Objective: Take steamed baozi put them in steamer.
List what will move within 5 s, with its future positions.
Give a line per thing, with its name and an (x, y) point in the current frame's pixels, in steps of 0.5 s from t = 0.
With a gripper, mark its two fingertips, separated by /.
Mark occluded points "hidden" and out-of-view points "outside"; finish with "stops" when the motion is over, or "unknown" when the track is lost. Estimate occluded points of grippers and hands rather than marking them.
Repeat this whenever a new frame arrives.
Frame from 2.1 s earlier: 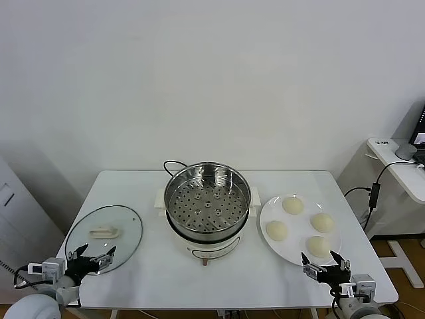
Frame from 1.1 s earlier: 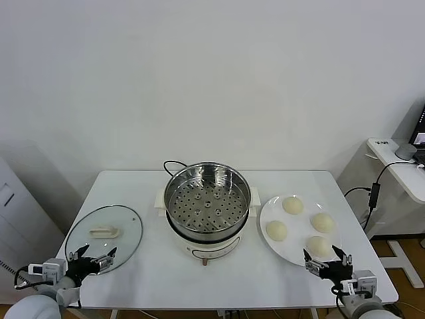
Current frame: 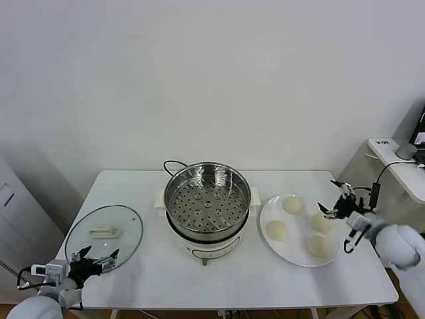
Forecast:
white baozi: (293, 205) (293, 205) (293, 205) (293, 205) (293, 205) (293, 203) (288, 195) (259, 184) (230, 173) (211, 173) (208, 184)
robot's right gripper: (330, 181)/(319, 202) (314, 184)/(312, 207) (302, 187)/(306, 208) (298, 190)/(303, 211) (294, 195)/(298, 212) (294, 201)/(297, 212) (291, 177)/(296, 188) (253, 147)/(263, 157) (214, 155)/(227, 161) (204, 175)/(218, 178) (203, 186)/(217, 188)

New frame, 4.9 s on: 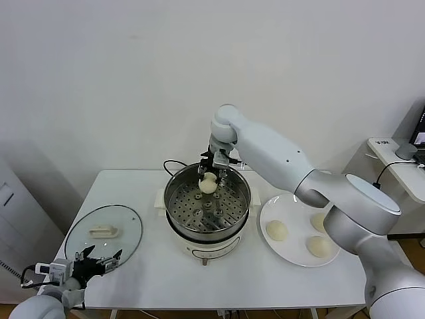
white baozi: (276, 230) (276, 230) (276, 230) (276, 230) (276, 230) (276, 230) (276, 230) (279, 228) (285, 224) (281, 196) (242, 175)
robot's right gripper: (203, 185)/(216, 187) (202, 181)/(224, 187) (226, 163)/(250, 173) (264, 172)/(282, 191) (276, 192)/(288, 213) (277, 210)/(287, 231) (275, 220)/(284, 240) (277, 226)/(282, 238) (285, 219)/(291, 231) (283, 185)/(287, 199) (238, 167)/(240, 180)

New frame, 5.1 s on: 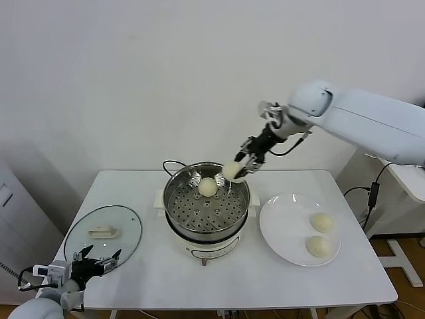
white baozi: (232, 171) (202, 182) (190, 196) (186, 202) stops
white baozi: (319, 246) (319, 246) (319, 246) (319, 246) (319, 246) (319, 246) (319, 246) (319, 246) (319, 246) (319, 246) (316, 235)
robot's right gripper: (230, 167)/(231, 180) (203, 182)/(202, 194) (193, 193)/(192, 206) (191, 196)/(189, 212) (205, 181)/(204, 203) (262, 173)/(268, 195) (305, 195)/(315, 218) (316, 217)/(328, 240) (316, 230)/(329, 253) (316, 238)/(326, 257) (315, 242)/(322, 254)

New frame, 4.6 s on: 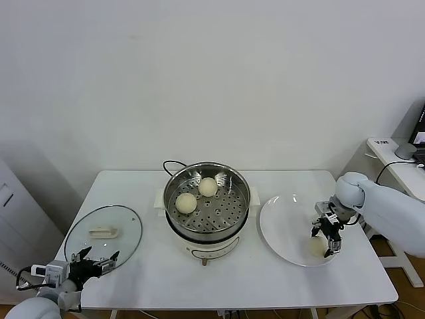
white baozi: (319, 246) (315, 232) (312, 218) (266, 176) (224, 182) (207, 203) (204, 217) (205, 221) stops
robot's right gripper: (316, 239)/(325, 257) (315, 241)/(322, 253) (304, 205)/(312, 217) (256, 165)/(266, 175) (212, 182)/(225, 188) (197, 209)/(212, 211) (199, 222)/(214, 222) (196, 219)/(221, 220) (212, 181)/(237, 187) (265, 160)/(284, 177) (309, 173)/(324, 193)

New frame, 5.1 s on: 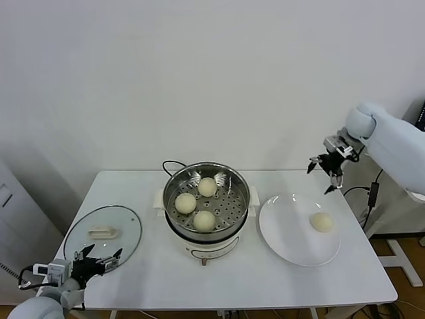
white baozi: (322, 222) (322, 222) (322, 222) (322, 222) (321, 220) (312, 204) (288, 181) (255, 172) (233, 182) (228, 194) (227, 198)
robot's right gripper: (313, 178)/(328, 198) (319, 196)/(332, 216) (318, 207)/(329, 227) (320, 215)/(329, 232) (321, 216)/(326, 229) (314, 198)/(319, 212) (286, 172)/(289, 186) (254, 165)/(255, 180) (234, 180)/(234, 194) (232, 191)/(232, 205) (232, 191)/(232, 211)

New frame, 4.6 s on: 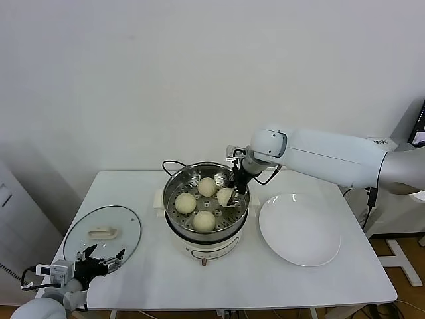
robot's left gripper: (96, 247)/(123, 250) (96, 248)/(123, 251) (94, 246)/(121, 248) (95, 240)/(122, 242) (99, 234)/(125, 237) (89, 231)/(116, 238) (79, 221)/(99, 237) (90, 224)/(98, 240) (91, 224)/(96, 239) (94, 217)/(98, 232) (97, 217)/(100, 227)
robot's right gripper: (232, 192)/(232, 207) (232, 188)/(232, 210) (234, 165)/(228, 185) (254, 133)/(240, 147) (290, 144)/(271, 153) (316, 175)/(294, 178) (327, 199)/(304, 200) (327, 208)/(304, 208) (324, 212)/(301, 212) stops

